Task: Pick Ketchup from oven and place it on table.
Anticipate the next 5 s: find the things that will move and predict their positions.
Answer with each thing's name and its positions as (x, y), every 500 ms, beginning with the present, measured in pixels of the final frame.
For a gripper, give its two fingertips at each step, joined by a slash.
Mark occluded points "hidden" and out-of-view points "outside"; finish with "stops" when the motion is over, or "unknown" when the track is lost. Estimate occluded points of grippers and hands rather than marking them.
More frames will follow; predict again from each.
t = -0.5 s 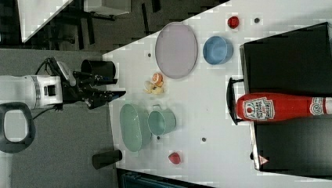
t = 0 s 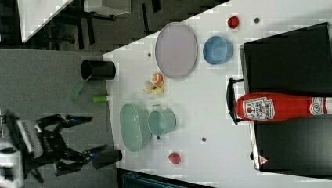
red ketchup bottle: (280, 106) (280, 106) (280, 106) (280, 106) (278, 104) (260, 103) (182, 101) (117, 80) (161, 97) (193, 101) (206, 99)
black robot gripper: (92, 119)/(107, 146) (148, 110)/(159, 138) (203, 101)/(211, 130) (259, 92)/(264, 121) (257, 91)/(262, 118) (240, 92)/(246, 117) (173, 91)/(178, 115) (114, 78)/(124, 91) (158, 93)/(167, 105) (190, 96)/(198, 109) (182, 87)/(193, 103)

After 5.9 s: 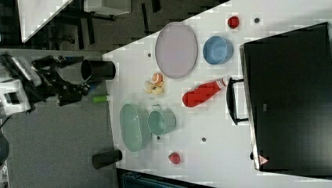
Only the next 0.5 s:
black robot gripper: (84, 58)/(101, 82) (120, 78)/(131, 101)

